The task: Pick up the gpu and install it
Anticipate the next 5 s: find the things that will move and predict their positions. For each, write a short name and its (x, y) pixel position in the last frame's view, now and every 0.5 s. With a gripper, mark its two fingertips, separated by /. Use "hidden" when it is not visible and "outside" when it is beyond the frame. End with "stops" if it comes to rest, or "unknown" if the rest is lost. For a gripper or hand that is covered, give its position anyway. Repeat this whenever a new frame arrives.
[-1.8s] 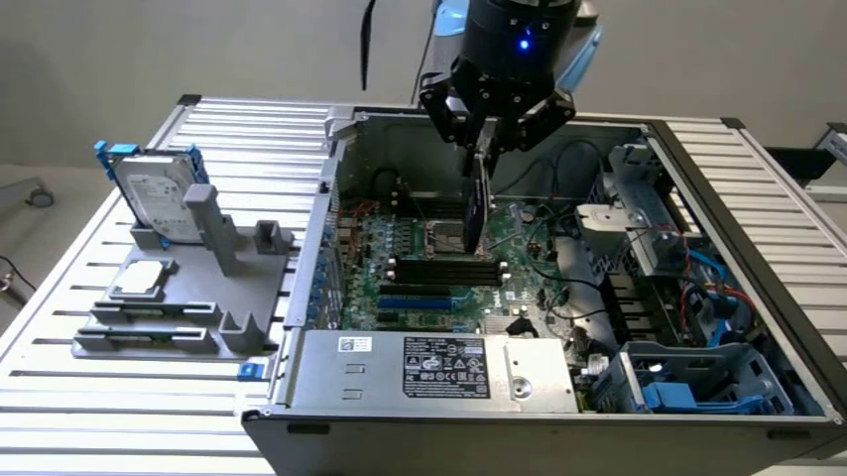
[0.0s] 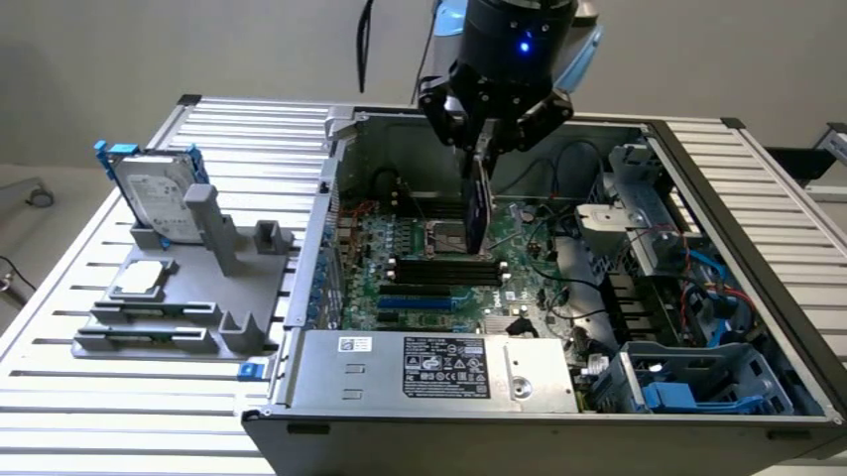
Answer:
graphics card: (478, 197) (477, 200) (476, 203) (475, 205) (474, 208) (473, 210) (471, 212) (468, 213) (465, 214) stops
gripper: (481, 171)/(464, 170) (479, 174)/(463, 174) (477, 177)/(461, 178) (474, 180)/(459, 182) (472, 183)/(457, 186) (470, 186)/(456, 190) (468, 190)/(455, 195) (466, 194)/(454, 199) stops

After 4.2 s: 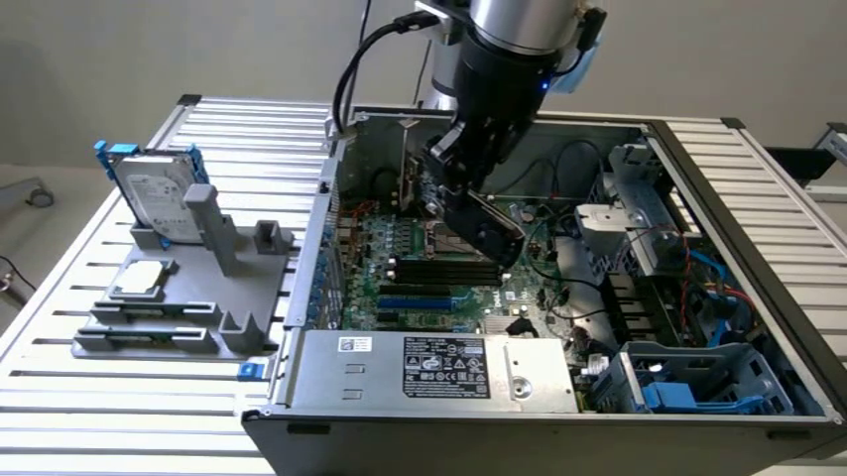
graphics card: (464, 214) (462, 215) (460, 216) (459, 216) (457, 216) (456, 216) (455, 217) (454, 220) (450, 223) (444, 227) (439, 231)
gripper: (464, 195)/(453, 202) (462, 196)/(453, 204) (461, 197)/(452, 206) (459, 198)/(452, 208) (457, 200)/(452, 210) (456, 201)/(451, 212) (454, 204)/(451, 215) (453, 207)/(451, 219) (451, 212)/(451, 223) (445, 215)/(446, 227) (437, 217)/(437, 228)

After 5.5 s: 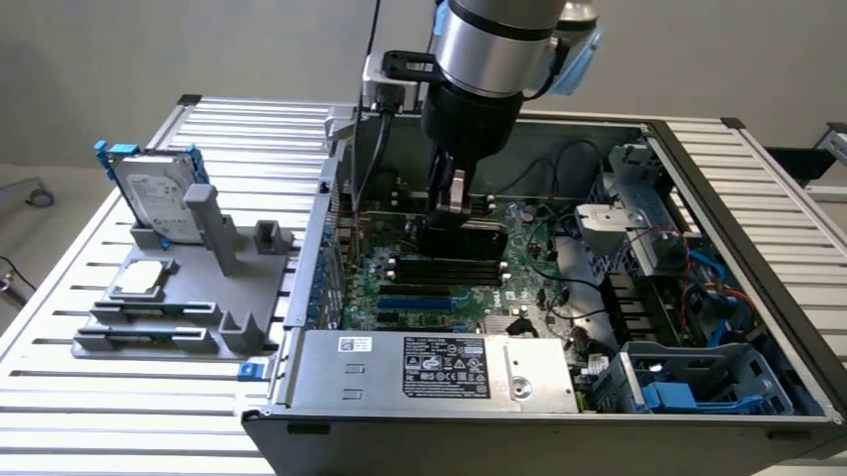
graphics card: (433, 235) (429, 240) (427, 245) (425, 250) (422, 255) (420, 260) (418, 264) (417, 267) (416, 270) stops
gripper: (431, 223)/(432, 235) (428, 229)/(429, 241) (425, 234)/(425, 246) (424, 239)/(424, 252) (421, 244)/(422, 256) (419, 248)/(420, 261) (417, 254)/(418, 267) (416, 257)/(417, 269) (416, 257)/(417, 270) (415, 261)/(416, 273) (414, 264)/(415, 277)

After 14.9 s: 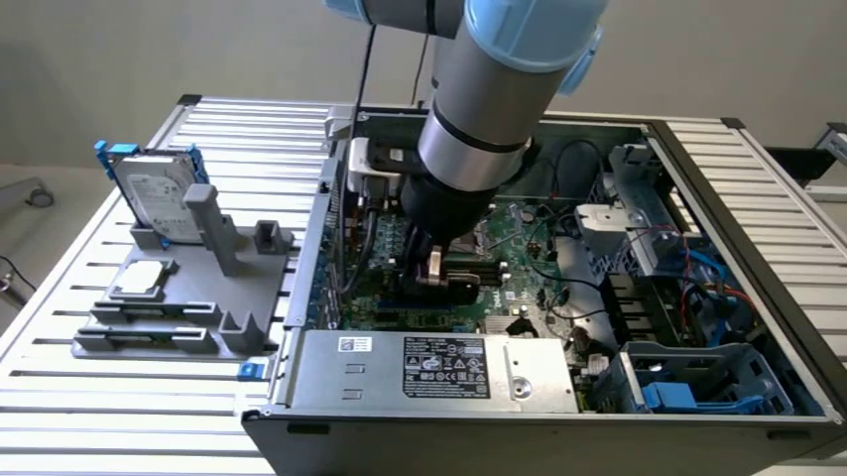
gripper: (407, 268)/(407, 291) (406, 259)/(407, 283) (406, 246)/(407, 270) (407, 246)/(407, 259) (410, 253)/(410, 253) (411, 253)/(411, 253) stops

